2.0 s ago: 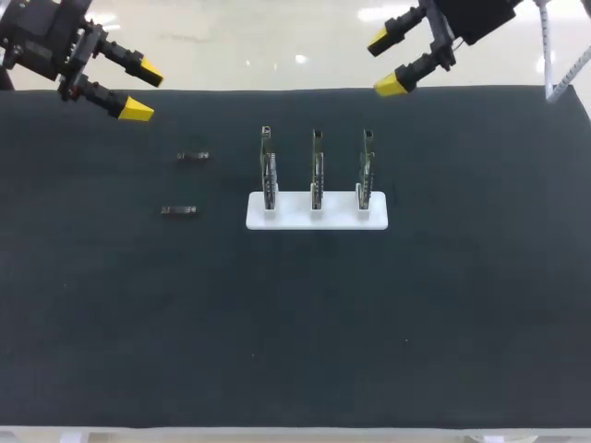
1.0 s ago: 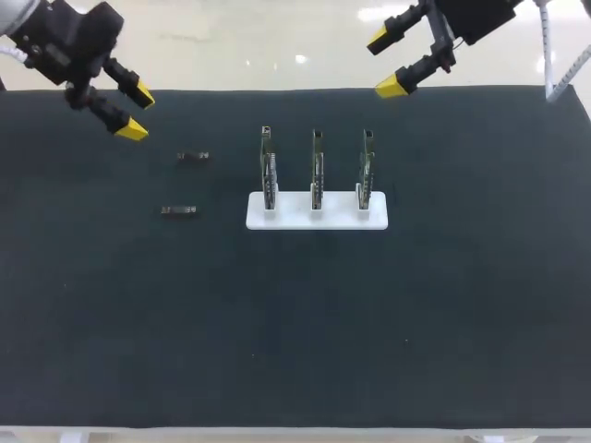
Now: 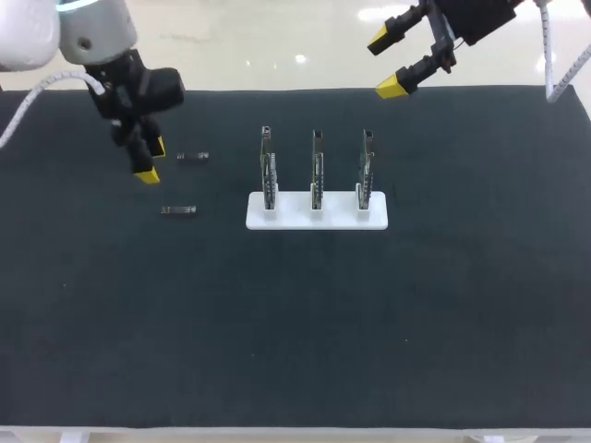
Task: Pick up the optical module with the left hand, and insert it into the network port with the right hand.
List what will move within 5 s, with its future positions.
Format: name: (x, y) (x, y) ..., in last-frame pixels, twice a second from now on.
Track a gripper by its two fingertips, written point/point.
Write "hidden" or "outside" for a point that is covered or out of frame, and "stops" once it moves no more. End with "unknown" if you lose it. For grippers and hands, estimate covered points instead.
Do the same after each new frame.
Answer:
small metal optical module: (179, 210) (179, 210) (179, 210) (179, 210) (179, 210) (179, 210) (179, 210) (179, 210) (179, 209) (180, 208) (178, 192)
robot's left gripper: (159, 151)/(151, 184) (164, 165)/(156, 200) (166, 178)/(158, 213) (170, 184)/(162, 220) (167, 187)/(160, 224) (168, 189)/(162, 225) (169, 190)/(164, 226) (168, 193)/(164, 224) (167, 203)/(165, 218) (170, 204)/(168, 220) (172, 195)/(170, 210)

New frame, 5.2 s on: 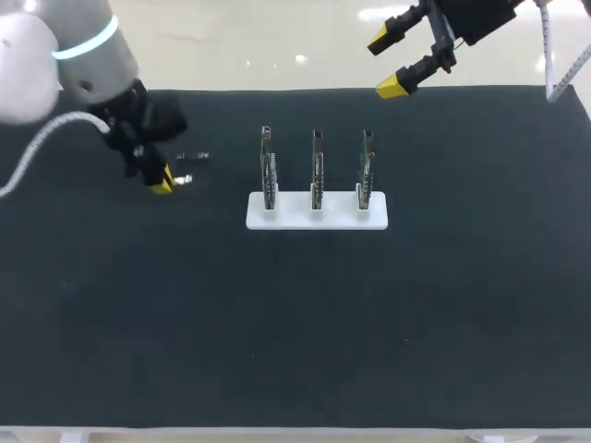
small metal optical module: (175, 182) (161, 124) (130, 74) (104, 48) (121, 49) (169, 51) (216, 53) (245, 69) (261, 76) (278, 82) (278, 82)
robot's left gripper: (167, 179)/(164, 195) (161, 126)/(154, 143) (128, 65)/(117, 84) (114, 58)/(101, 77) (114, 58)/(101, 77) (164, 49)/(154, 68) (223, 59)/(216, 78) (252, 75)/(245, 92) (270, 83)/(265, 100) (282, 87)/(278, 103) (282, 87)/(278, 103)

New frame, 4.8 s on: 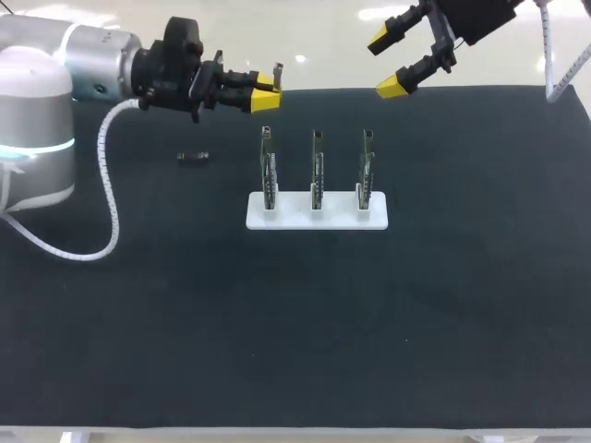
robot's left gripper: (282, 87)/(278, 103) (282, 87)/(278, 103) (282, 87)/(278, 103) (282, 87)/(278, 103) (282, 87)/(278, 103) (282, 87)/(278, 103) (282, 87)/(278, 103) (282, 87)/(278, 104) (284, 77)/(274, 115) (242, 74)/(231, 110) (180, 67)/(166, 105)
robot's right gripper: (380, 92)/(372, 52) (367, 85)/(364, 47) (313, 71)/(321, 34) (281, 75)/(290, 37) (270, 77)/(279, 41) (270, 77)/(277, 53) (271, 75)/(275, 62) (272, 74)/(273, 68) stops

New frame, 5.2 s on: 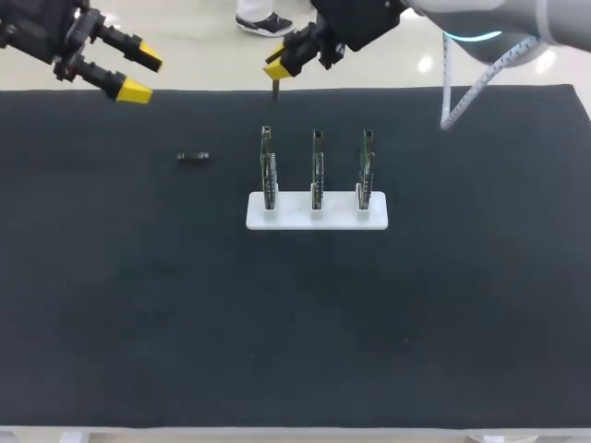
small metal optical module: (276, 83) (272, 83) (293, 82) (309, 97) (316, 110) (317, 117) (317, 119) (317, 121) (318, 122) (318, 134) (318, 141)
robot's right gripper: (270, 73)/(271, 67) (267, 74)/(267, 67) (286, 75)/(286, 70) (305, 87)/(305, 82) (311, 103)/(310, 98) (311, 110)/(311, 104) (312, 108)/(312, 102) (312, 110)/(312, 104) (312, 113)/(312, 107) (310, 116)/(310, 104) (312, 115)/(312, 99)

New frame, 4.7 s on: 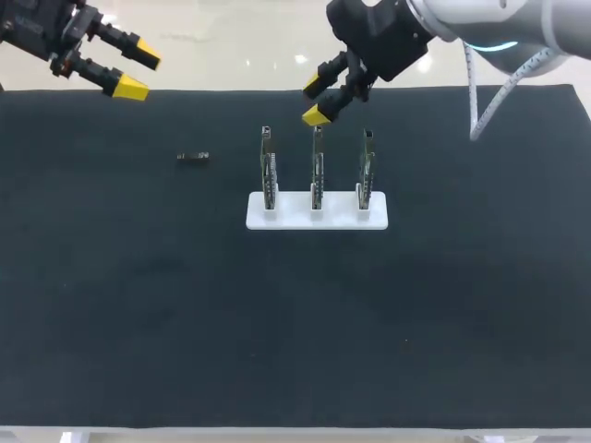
robot's right gripper: (308, 120)/(309, 97) (314, 112)/(314, 107) (310, 116)/(310, 116) (311, 122)/(311, 122) (311, 127)/(311, 126) (311, 123)/(311, 122) (330, 89)/(329, 88) (384, 69)/(384, 69) (415, 77)/(415, 76) (419, 87)/(413, 65) (422, 96)/(410, 57)

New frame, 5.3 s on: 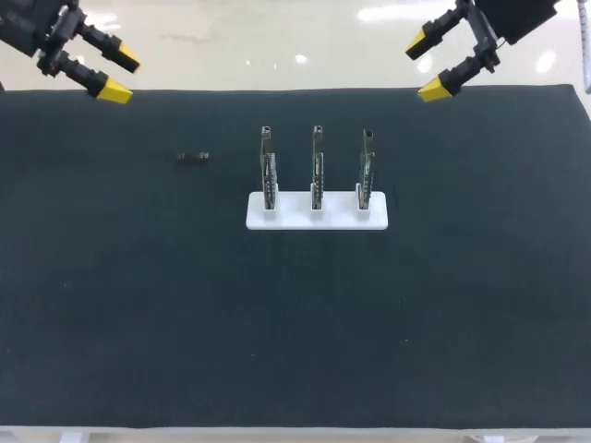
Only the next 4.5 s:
robot's left gripper: (139, 65)/(128, 102) (129, 76)/(121, 113) (140, 94)/(132, 130) (151, 106)/(145, 140) (163, 119)/(157, 150) (165, 122)/(160, 152) (166, 123)/(159, 153) (178, 128)/(172, 158) (181, 139)/(176, 169) (185, 141)/(180, 171)

